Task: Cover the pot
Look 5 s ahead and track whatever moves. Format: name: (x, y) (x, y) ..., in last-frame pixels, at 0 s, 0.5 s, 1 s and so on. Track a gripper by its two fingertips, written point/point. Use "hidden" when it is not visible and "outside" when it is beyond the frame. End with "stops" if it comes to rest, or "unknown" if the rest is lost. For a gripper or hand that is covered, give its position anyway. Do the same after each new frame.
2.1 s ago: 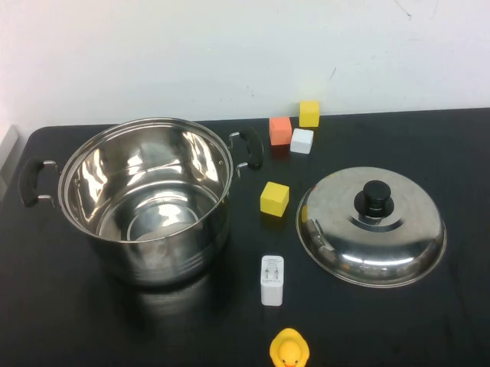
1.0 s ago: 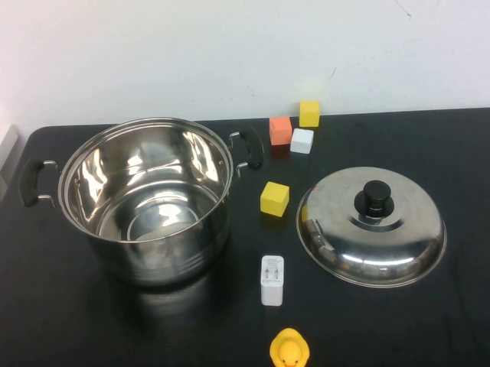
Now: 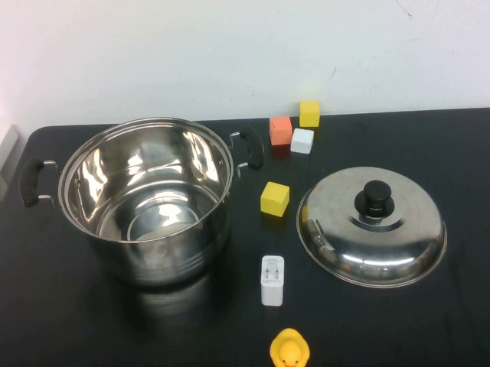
robot's right gripper: outside outside outside outside outside outside outside outside outside outside (449, 170)/(449, 170)

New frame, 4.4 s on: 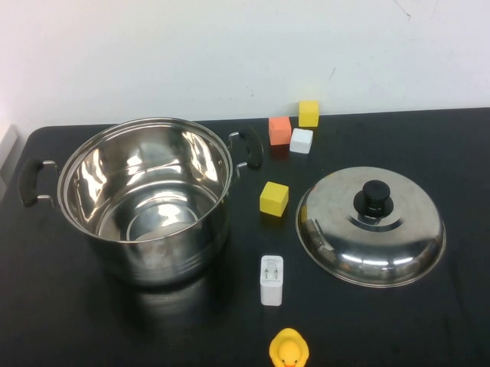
robot's right gripper: outside (469, 170)/(469, 170) (404, 173)/(404, 173) (419, 157)/(419, 157) (410, 192)/(410, 192) (385, 207)/(436, 180) (387, 209)/(442, 174) (400, 211)/(433, 185) (415, 191)/(416, 191) (379, 183)/(379, 183) (306, 209)/(306, 209)

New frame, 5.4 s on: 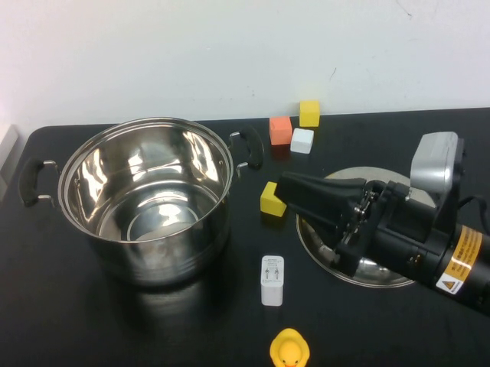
robot's right gripper: (282, 187)/(282, 187) (296, 165)/(296, 165) (308, 150)/(308, 150) (358, 156)/(358, 156) (390, 171)/(390, 170) (365, 166)/(365, 166) (364, 177)/(364, 177) (363, 181)/(410, 165) (353, 206)/(397, 189) (348, 194)/(391, 178) (361, 192)/(382, 184)

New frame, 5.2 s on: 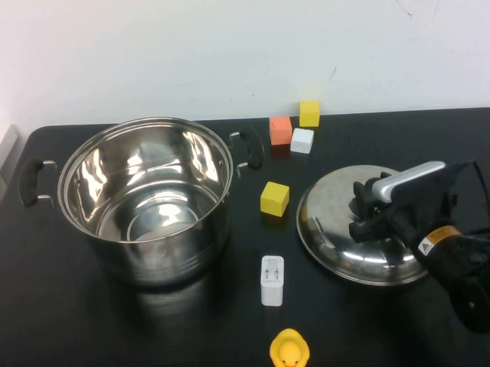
steel lid with black knob: (371, 224) (321, 175) (256, 139) (153, 157) (153, 166) (149, 172) (148, 174) stops
robot's right gripper: (358, 189)/(379, 180) (347, 123)/(370, 107) (225, 91)/(237, 70) (121, 124)/(132, 103) (127, 130)/(140, 111) (118, 141)/(131, 122) (119, 143)/(132, 124) (119, 145)/(132, 126) (128, 145)/(140, 126) (125, 132)/(145, 100) (152, 86)/(160, 32)

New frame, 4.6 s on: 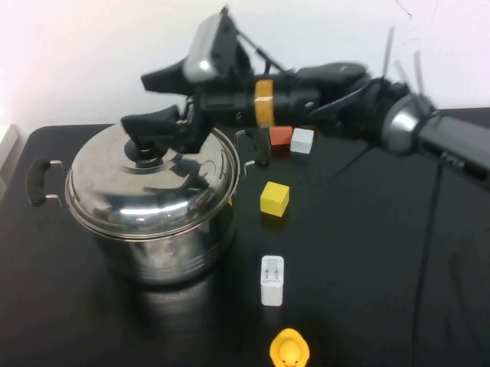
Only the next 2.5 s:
robot's right gripper: (130, 127)/(147, 89) (170, 71)/(177, 13) (320, 45)/(332, 21) (448, 76)/(465, 54) outside outside

